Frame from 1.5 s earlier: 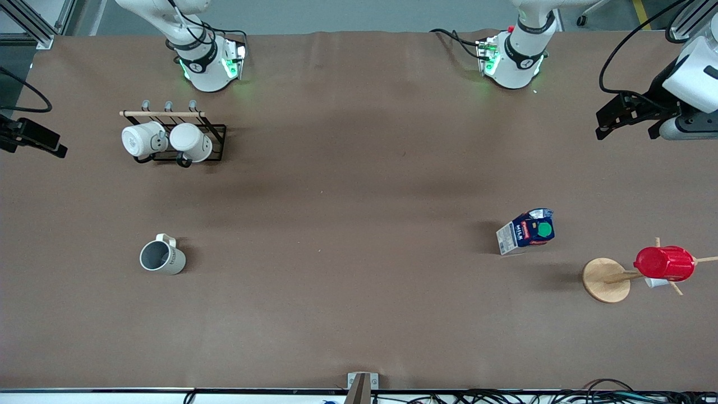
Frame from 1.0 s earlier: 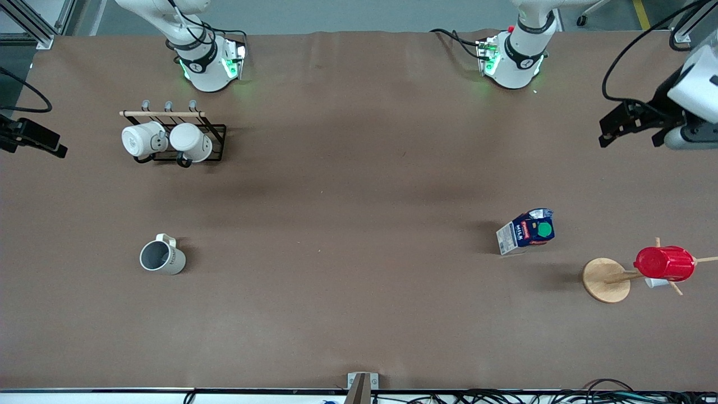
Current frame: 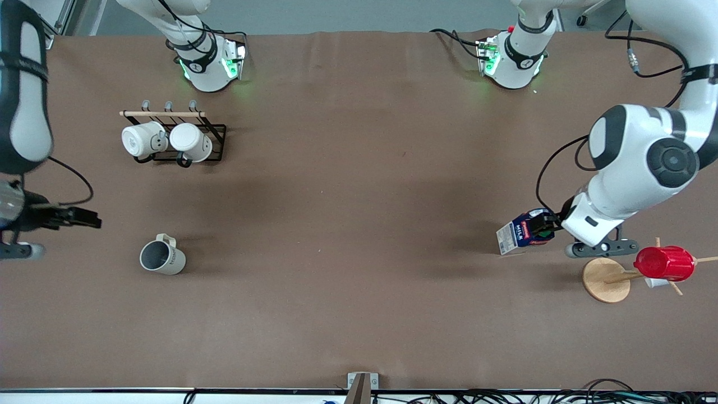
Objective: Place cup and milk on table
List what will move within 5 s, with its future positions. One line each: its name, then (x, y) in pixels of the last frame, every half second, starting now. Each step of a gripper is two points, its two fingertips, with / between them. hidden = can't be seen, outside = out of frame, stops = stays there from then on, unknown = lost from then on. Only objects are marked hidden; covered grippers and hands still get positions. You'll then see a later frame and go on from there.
grey mug: (163, 256) (163, 256) (175, 253) (186, 251) (218, 244) (304, 226) (354, 213) (365, 213) stops
blue milk carton: (525, 232) (525, 233) (523, 236) (521, 240) (512, 243) (475, 241) (434, 231) (407, 215) (402, 208) stops
robot's left gripper: (535, 232)/(571, 230) (522, 231)/(554, 228) (526, 230)/(543, 229) (526, 233)/(538, 232) (518, 234)/(530, 234) (479, 231)/(492, 233) (436, 220)/(448, 221) (403, 205)/(415, 205) (392, 199)/(404, 198) (393, 202)/(406, 201) (386, 204)/(413, 203)
robot's right gripper: (59, 225)/(98, 224) (107, 255)/(140, 253) (134, 259)/(161, 256) (148, 258)/(151, 258) (202, 248)/(203, 248) (295, 223)/(297, 223) (344, 210)/(345, 211) (350, 211)/(356, 213) (331, 212)/(359, 219) (233, 213)/(269, 224) (111, 204)/(155, 214)

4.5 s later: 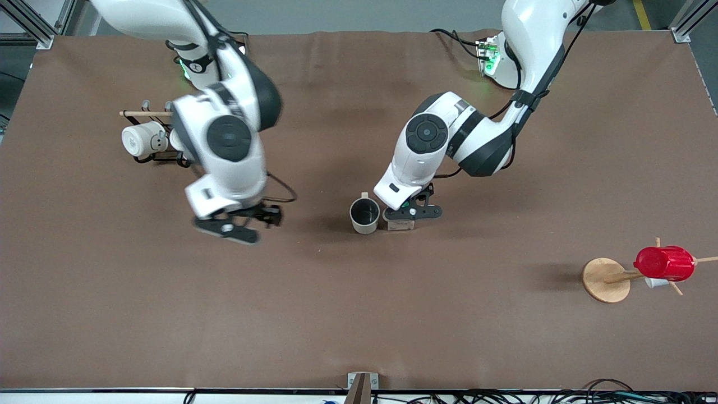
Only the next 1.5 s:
robot's left gripper: (393, 202)/(406, 201) (385, 205)/(414, 203) (434, 202)/(475, 198) (534, 163)/(584, 166)
robot's right gripper: (231, 213)/(267, 224) (109, 204)/(154, 214) (46, 169)/(96, 174) (20, 164)/(67, 165)

